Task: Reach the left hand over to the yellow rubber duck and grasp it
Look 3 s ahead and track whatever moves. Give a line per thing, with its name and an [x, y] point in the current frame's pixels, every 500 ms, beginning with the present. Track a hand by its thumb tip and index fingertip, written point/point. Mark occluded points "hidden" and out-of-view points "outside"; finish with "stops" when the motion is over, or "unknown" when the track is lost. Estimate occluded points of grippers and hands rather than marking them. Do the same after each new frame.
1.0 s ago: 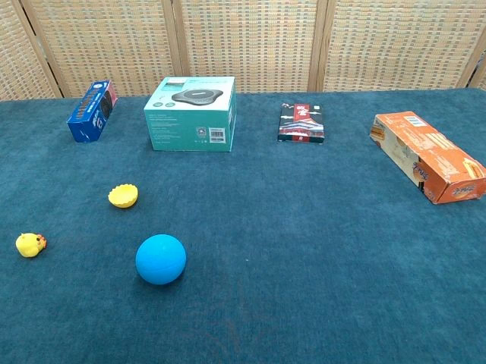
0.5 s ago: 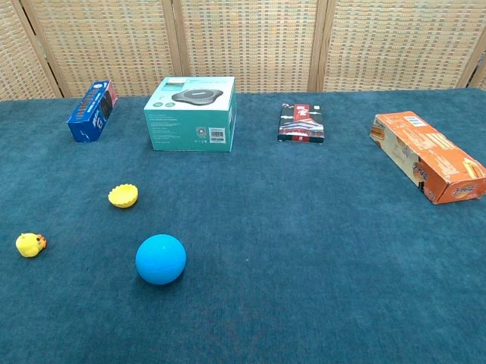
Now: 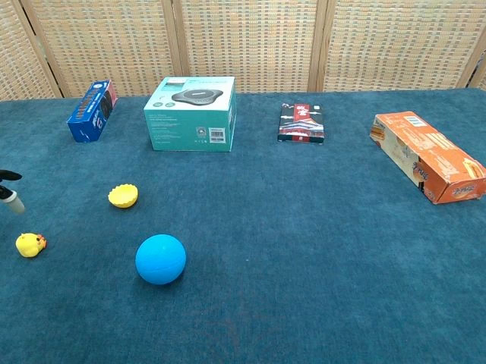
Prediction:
yellow rubber duck: [30, 245] [30, 245] [30, 243] [40, 215] [105, 178] [119, 186] [120, 187]
five-fingered robot hand: [0, 262]/[21, 211] [17, 266]/[44, 224] [27, 256]/[39, 232] [38, 227]/[48, 204] [105, 189]/[111, 168] [118, 196]/[125, 177] [118, 196]/[126, 177]

